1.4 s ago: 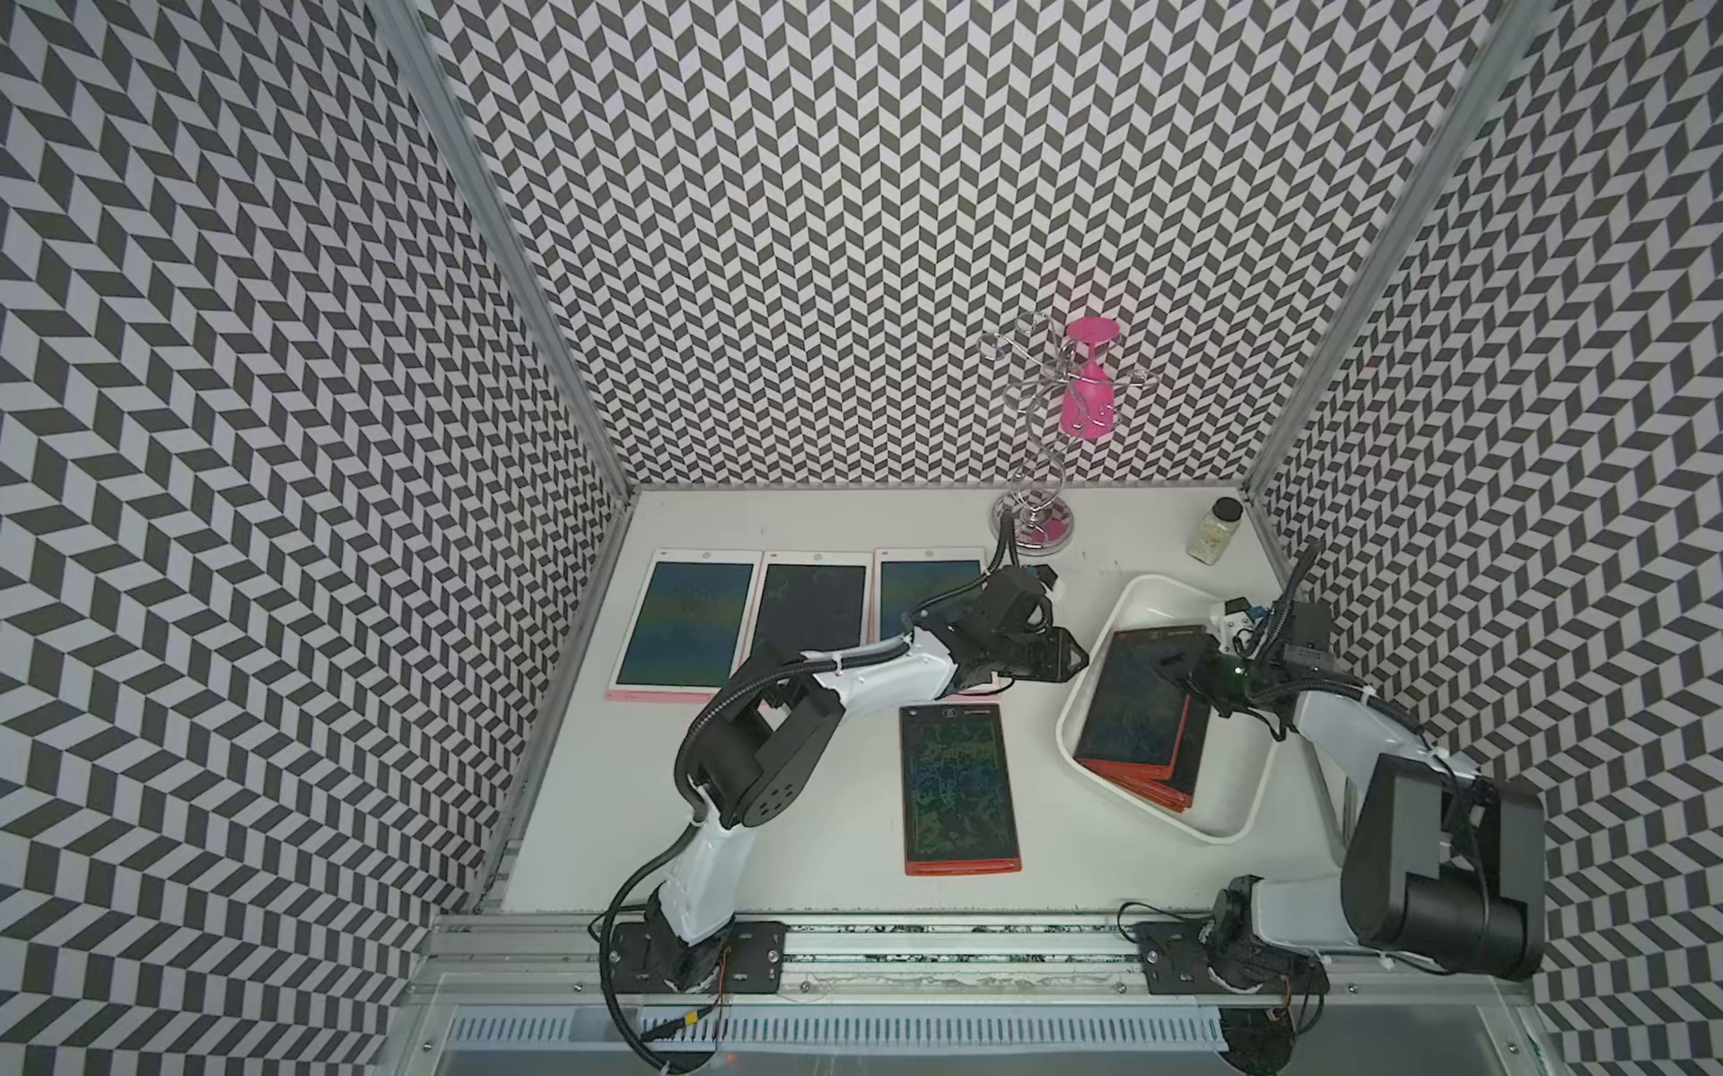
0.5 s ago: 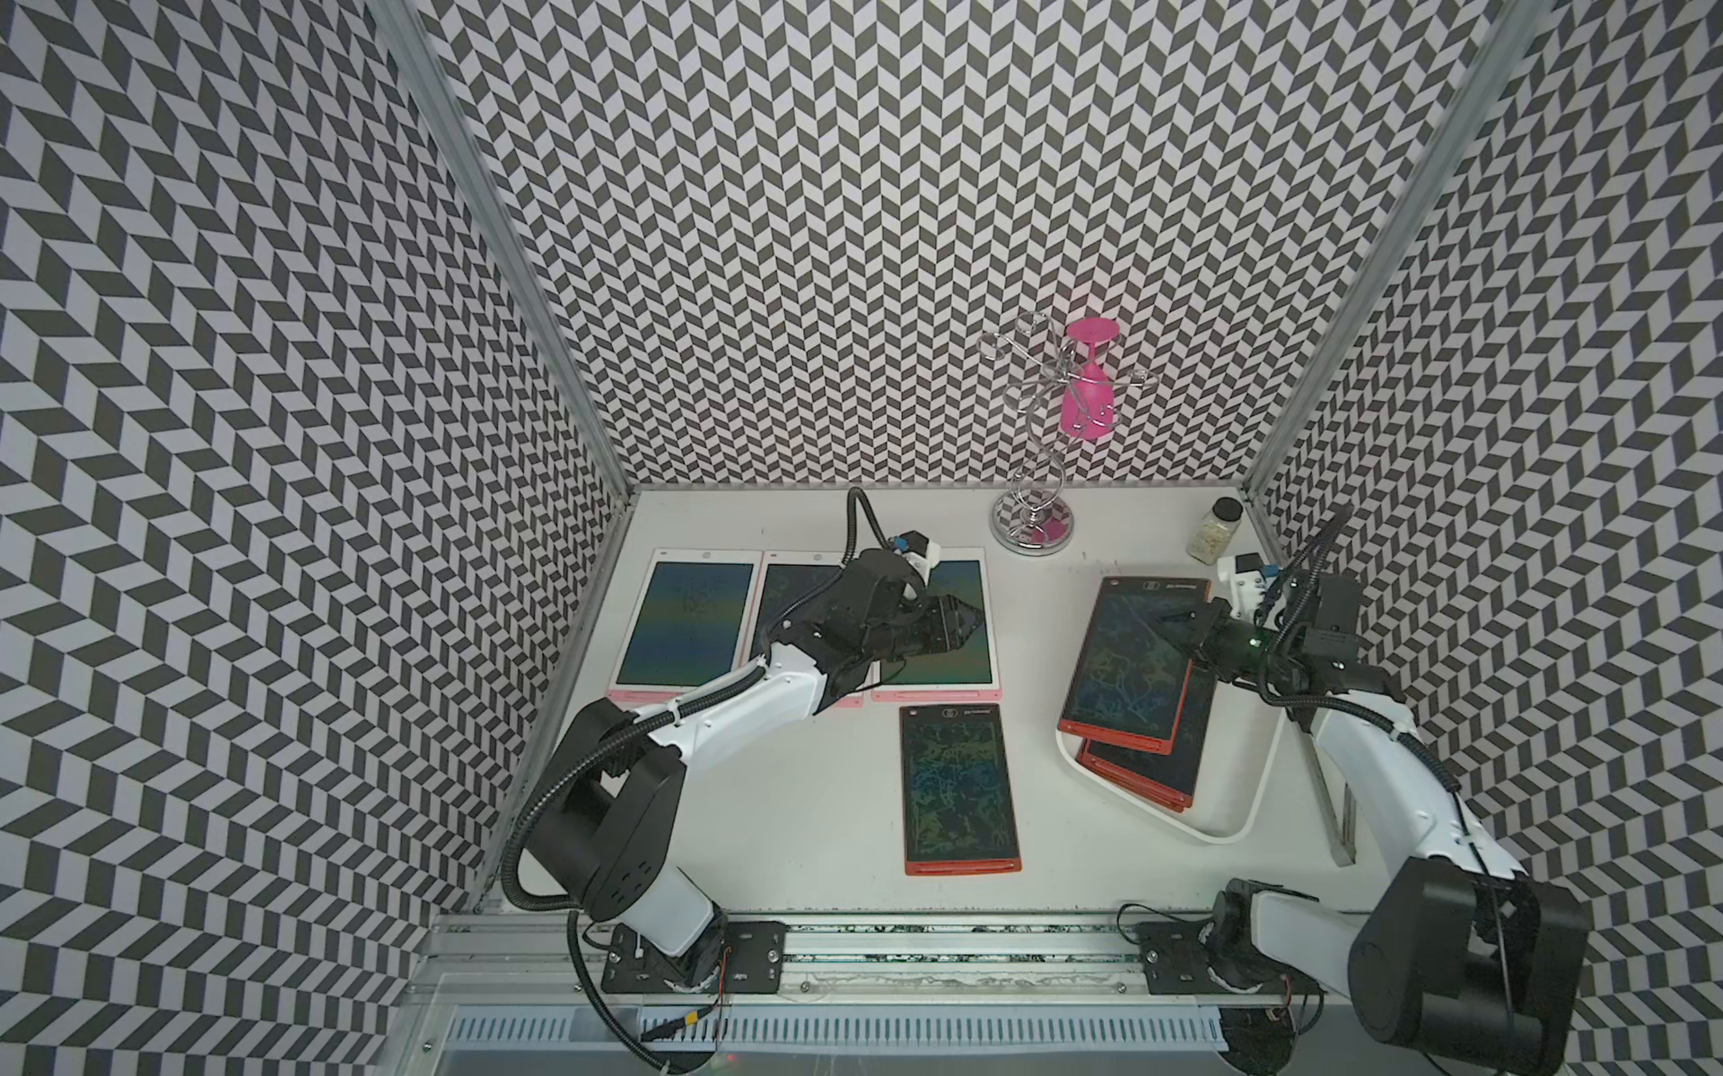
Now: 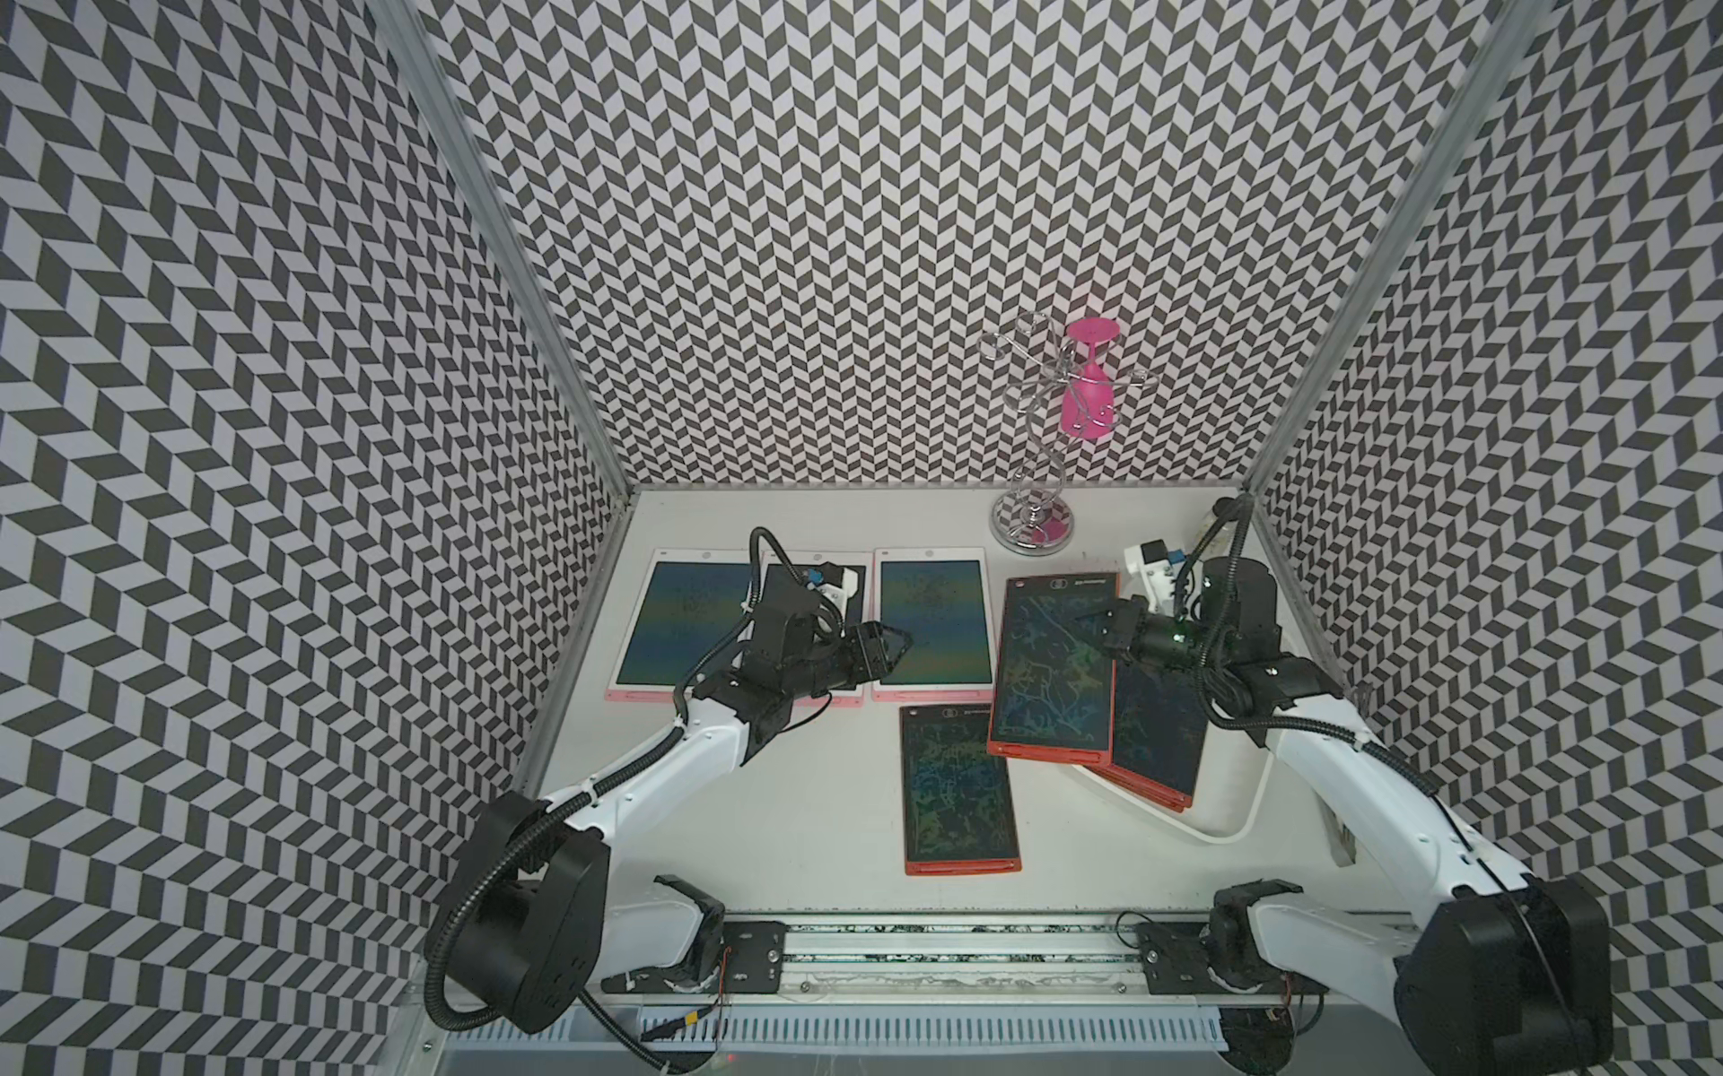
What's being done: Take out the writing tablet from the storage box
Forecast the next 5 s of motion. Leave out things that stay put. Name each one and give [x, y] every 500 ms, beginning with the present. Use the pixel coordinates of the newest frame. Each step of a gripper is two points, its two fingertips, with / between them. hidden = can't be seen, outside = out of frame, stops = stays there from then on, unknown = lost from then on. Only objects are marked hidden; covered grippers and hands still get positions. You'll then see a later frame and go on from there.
red writing tablet with scribbles: [1055, 664] [1021, 669] [987, 673] [963, 673] [959, 670] [961, 668] [926, 676] [864, 693] [841, 710] [845, 746] [850, 761]
robot's left gripper: [889, 644]/[912, 639] [893, 672]/[914, 670] [905, 678]/[924, 677] [917, 683]/[933, 682] [926, 686]/[933, 684] [931, 678]/[933, 678] [899, 678]/[900, 678] [840, 704]/[841, 704] [818, 717]/[819, 716] [823, 748]/[824, 748] [824, 772]/[825, 771]
robot's right gripper: [1063, 619]/[1064, 620] [1015, 629]/[1016, 630] [982, 636]/[982, 637] [964, 634]/[965, 635] [958, 630]/[959, 631] [958, 624]/[968, 635] [964, 629]/[980, 643] [997, 630]/[1015, 644] [1004, 639]/[1022, 652] stops

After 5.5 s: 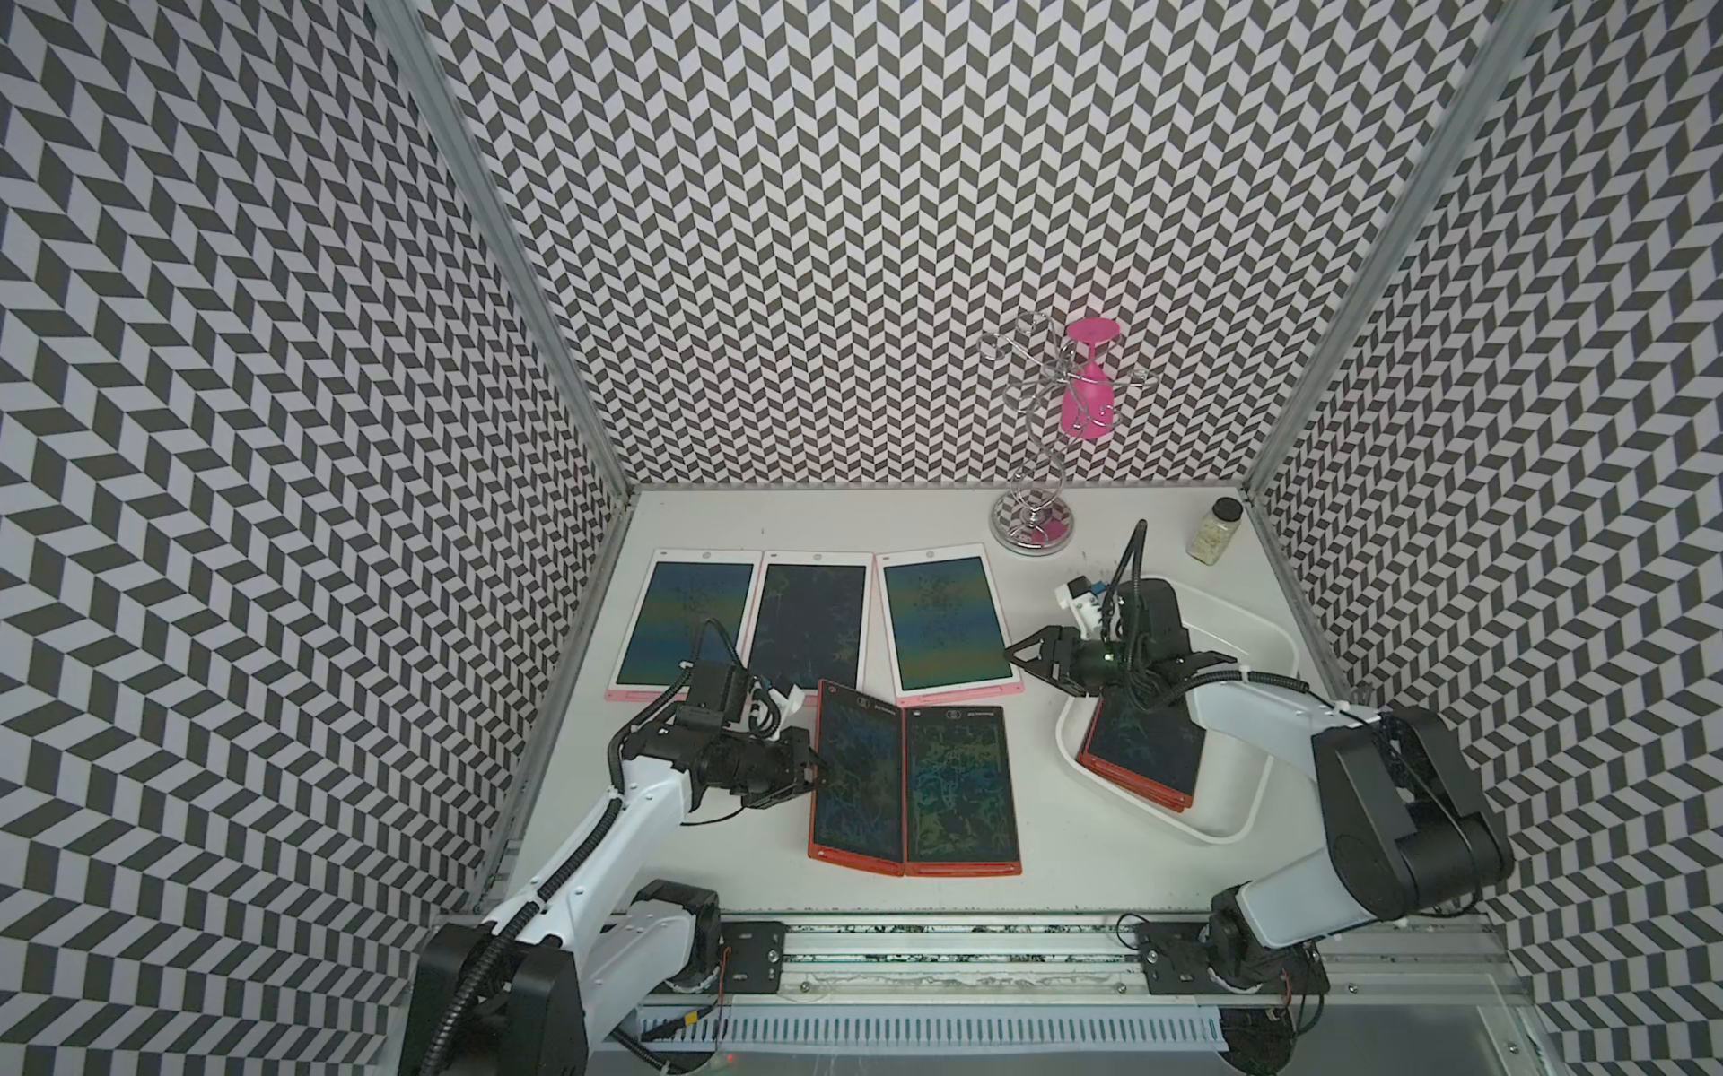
robot's left gripper: [832, 778]/[833, 777] [818, 785]/[837, 777] [813, 790]/[838, 778] [806, 795]/[839, 779] [804, 800]/[840, 784] [797, 806]/[845, 786] [818, 764]/[862, 749] [963, 662]/[1008, 662] [1024, 639]/[1063, 645] [1056, 650]/[1093, 657] [1068, 666]/[1096, 672]
robot's right gripper: [1004, 655]/[1022, 667] [999, 664]/[1018, 675] [997, 655]/[1025, 663] [1000, 653]/[1029, 660] [1000, 653]/[1030, 660] [998, 655]/[1028, 660] [1008, 651]/[1039, 656] [1151, 632]/[1185, 650] [1174, 678]/[1209, 702] stops

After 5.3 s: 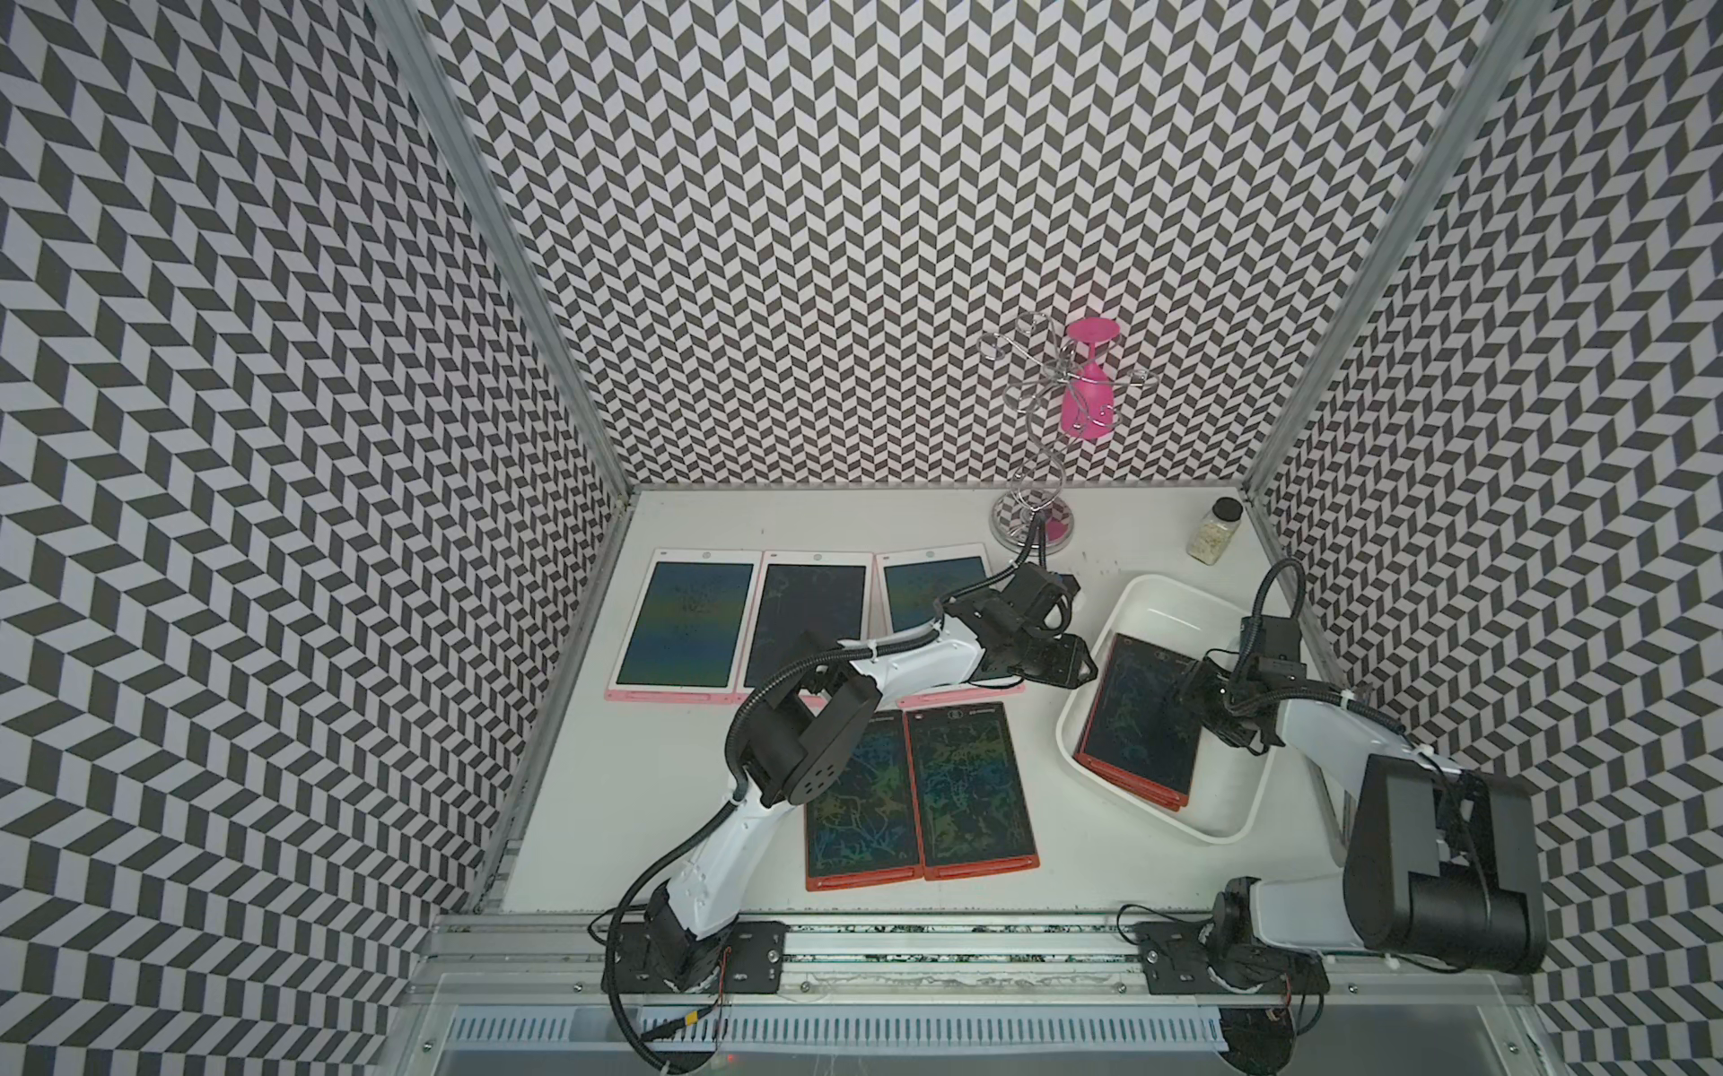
red writing tablet with dark screen: [1144, 721] [1137, 718] [1132, 710] [1126, 703] [1132, 702] [1139, 703] [1143, 709] [1145, 709] [1147, 702] [1155, 683] [1172, 649]
robot's left gripper: [1078, 670]/[1098, 674] [1089, 676]/[1104, 679] [1087, 675]/[1101, 677] [1081, 673]/[1094, 674] [1078, 673]/[1091, 674] [1098, 686]/[1111, 688] [1102, 684]/[1113, 685] [1103, 683]/[1111, 683] [1103, 673]/[1130, 674] [1105, 639]/[1133, 642] [1083, 606]/[1113, 608]
robot's right gripper: [1168, 691]/[1201, 714] [1161, 688]/[1193, 711] [1155, 683]/[1185, 706] [1148, 674]/[1174, 694] [1152, 673]/[1173, 690] [1134, 669]/[1149, 683] [1149, 696]/[1158, 704] [1152, 698]/[1153, 700] [1151, 690]/[1152, 692] [1159, 670]/[1160, 671] [1174, 635]/[1175, 636]

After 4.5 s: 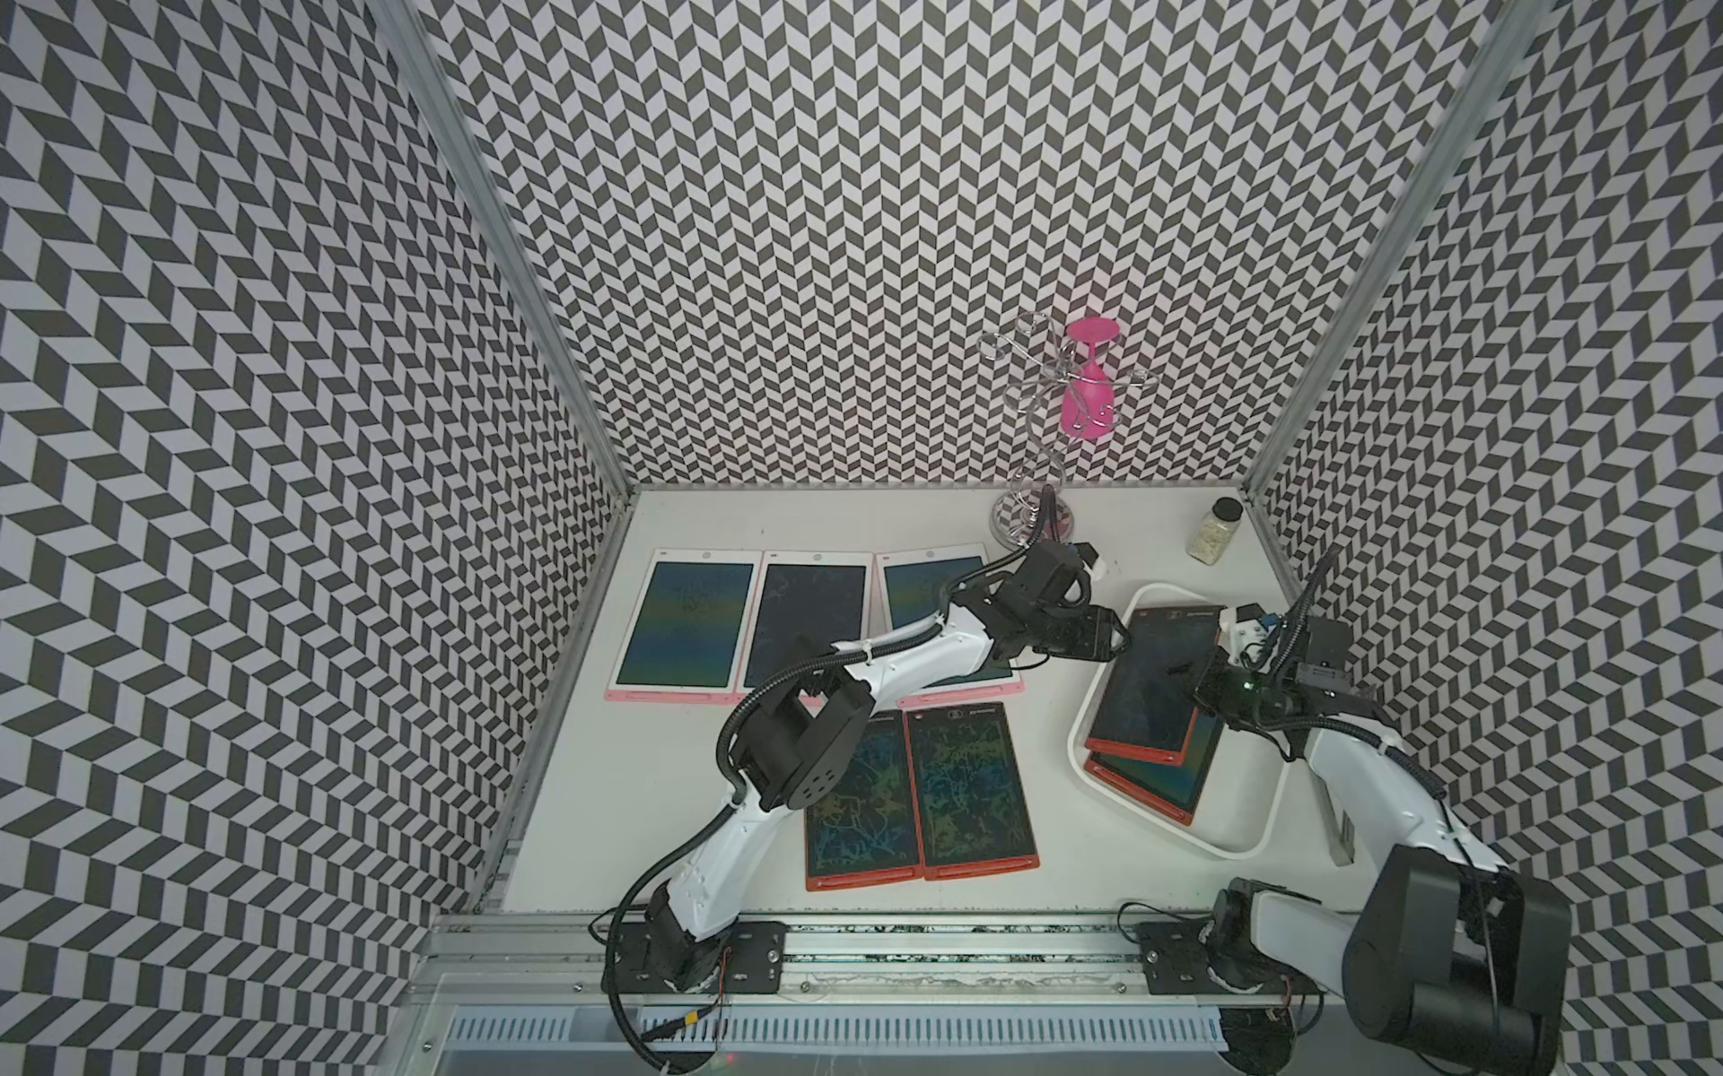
red writing tablet with dark screen: [1155, 683] [1172, 649] [1155, 620] [1068, 624] [955, 666] [854, 712] [792, 731] [754, 759] [729, 775] [711, 786] [701, 791]
robot's left gripper: [1105, 639]/[1133, 642] [1083, 606]/[1112, 608] [996, 555]/[1026, 554] [852, 564]/[882, 557] [777, 600]/[805, 588] [755, 605]/[782, 591] [746, 601]/[772, 587] [746, 601]/[771, 587] [731, 607]/[756, 591] [722, 621]/[746, 604] [722, 625]/[746, 607]
robot's right gripper: [1159, 670]/[1160, 671] [1174, 635]/[1175, 636] [1180, 596]/[1181, 597] [1065, 609]/[1066, 610] [949, 645]/[951, 645] [847, 696]/[849, 696] [785, 722]/[787, 722] [749, 742]/[750, 742] [720, 757]/[726, 759] [708, 767]/[730, 773] [700, 775]/[731, 783]

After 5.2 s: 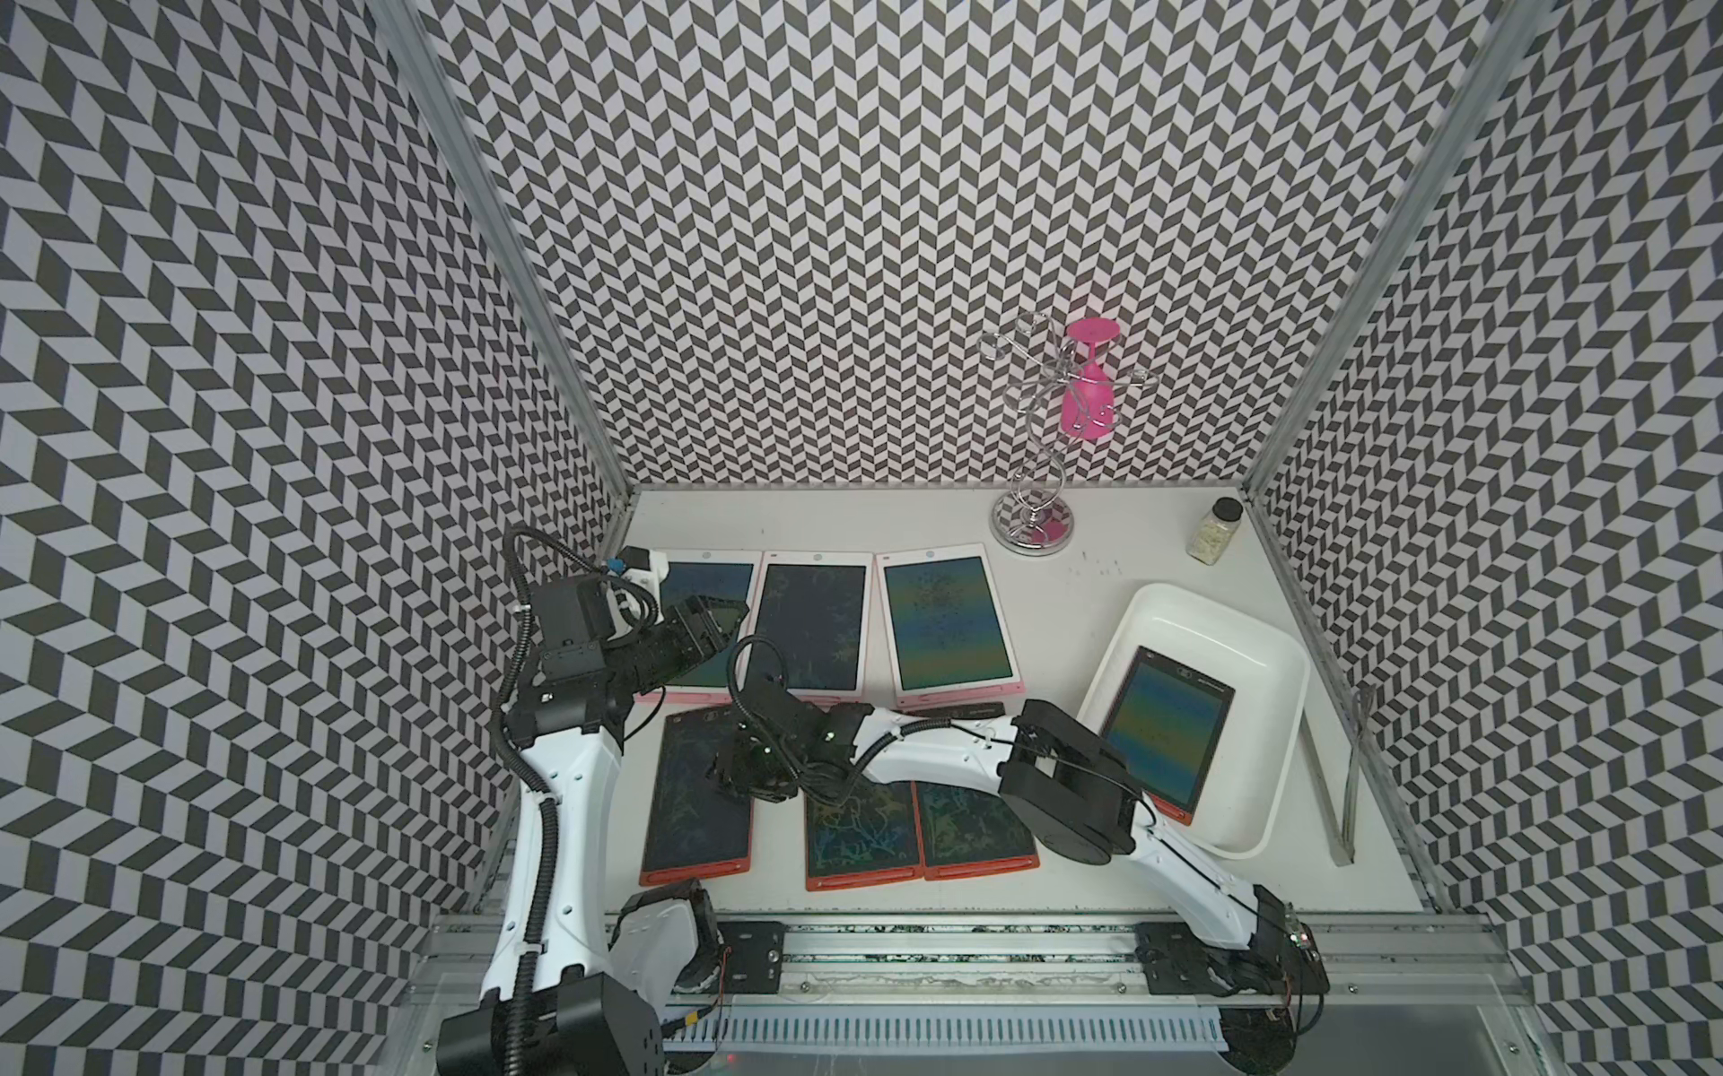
red writing tablet with dark screen: [697, 794] [675, 794] [665, 801] [657, 799] [660, 799] [660, 799] [660, 799] [660, 799] [658, 799] [654, 799] [638, 799]
robot's left gripper: [719, 624]/[744, 606] [718, 627]/[743, 610] [720, 626]/[744, 610] [721, 627]/[745, 612] [723, 630]/[747, 615] [724, 631]/[747, 616] [725, 634]/[749, 619] [727, 636]/[750, 621] [724, 628]/[749, 614] [788, 608]/[817, 598] [974, 606]/[1011, 609]
robot's right gripper: [703, 778]/[735, 785] [693, 781]/[726, 789] [689, 803]/[723, 810] [675, 809]/[709, 815] [692, 771]/[724, 778] [692, 759]/[722, 766] [680, 759]/[710, 766] [695, 760]/[725, 764] [752, 769]/[784, 769] [923, 643]/[951, 649] [1141, 669]/[1172, 694]

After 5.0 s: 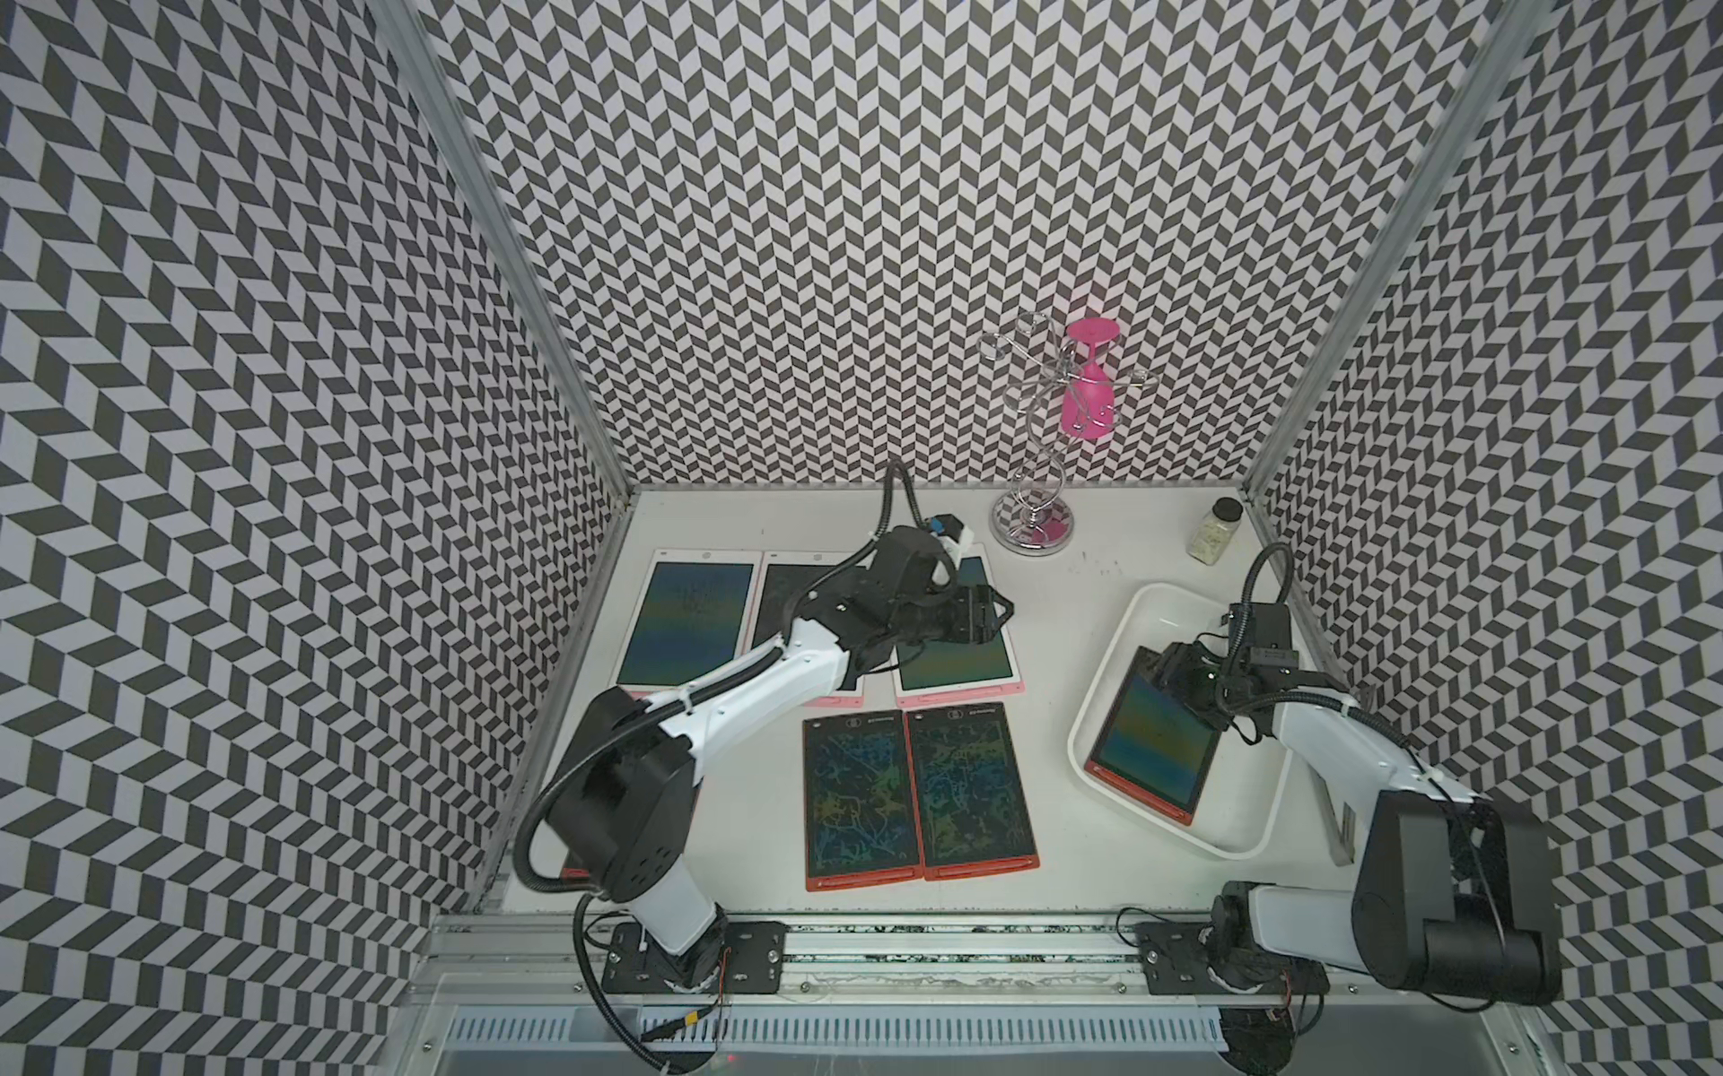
red writing tablet with rainbow screen: [1160, 734] [1160, 734] [1160, 734] [1160, 734] [1155, 732] [1140, 725] [1135, 721] [1153, 719] [1160, 707] [1167, 687] [1171, 675]
robot's left gripper: [974, 606]/[1011, 609] [1060, 639]/[1097, 650] [1092, 649]/[1129, 665] [1090, 683]/[1119, 696] [1101, 689]/[1115, 694] [1101, 686]/[1113, 690] [1101, 681]/[1114, 685] [1114, 691]/[1126, 694] [1102, 695]/[1111, 697] [1107, 671]/[1130, 672] [1109, 654]/[1135, 658]
robot's right gripper: [1141, 669]/[1172, 694] [1182, 684]/[1214, 712] [1199, 696]/[1233, 727] [1199, 715]/[1232, 749] [1185, 685]/[1214, 714] [1169, 685]/[1193, 712] [1149, 692]/[1166, 715] [1151, 706]/[1163, 723] [1170, 691]/[1176, 698] [1179, 662]/[1180, 664] [1186, 657]/[1187, 658]

